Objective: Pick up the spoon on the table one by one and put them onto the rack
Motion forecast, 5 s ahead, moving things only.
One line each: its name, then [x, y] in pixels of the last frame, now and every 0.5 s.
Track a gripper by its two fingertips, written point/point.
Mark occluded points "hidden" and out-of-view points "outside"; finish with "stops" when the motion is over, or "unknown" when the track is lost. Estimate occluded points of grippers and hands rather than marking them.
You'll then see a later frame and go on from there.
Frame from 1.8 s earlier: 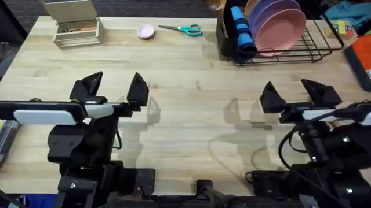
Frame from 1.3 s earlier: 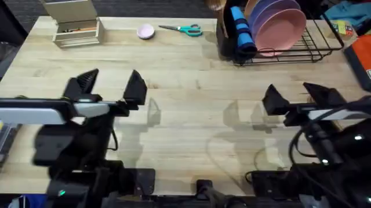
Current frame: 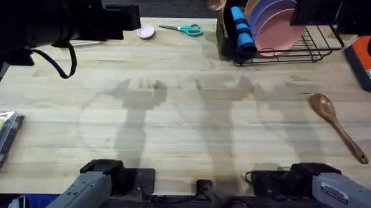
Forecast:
right gripper: [291, 23]/[336, 23] [289, 50]/[333, 49] [304, 70]/[348, 70] outside outside outside [362, 99]/[370, 112] [365, 104]/[370, 121] [352, 110]/[367, 130] [335, 117]/[355, 135] [320, 124]/[342, 134]

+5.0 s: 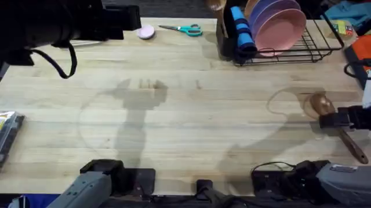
wooden spoon: [336, 124] [336, 124] [335, 122] [334, 120] [352, 109] [361, 78] [331, 46] [291, 14] [264, 5] [246, 2] [238, 4]
right gripper: [320, 124]/[342, 134] [323, 124]/[339, 129] [325, 122]/[338, 124] [327, 120]/[337, 119] [344, 110]/[355, 109] [354, 88]/[367, 87] [324, 54]/[336, 53] [286, 18]/[296, 17] [260, 3]/[269, 2] outside outside

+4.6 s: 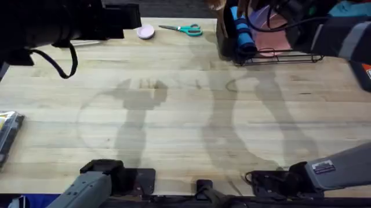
wooden spoon: [243, 2] [237, 5] [233, 7] [232, 8] [231, 11] [229, 14] [229, 14] [228, 15] stops
right gripper: outside outside [231, 2]/[239, 2] [230, 4]/[238, 3] [228, 10]/[236, 7] [226, 19]/[235, 11] [225, 25]/[237, 6] [227, 31]/[242, 7] [231, 38]/[248, 12] [235, 44]/[255, 16] [259, 44]/[287, 25]

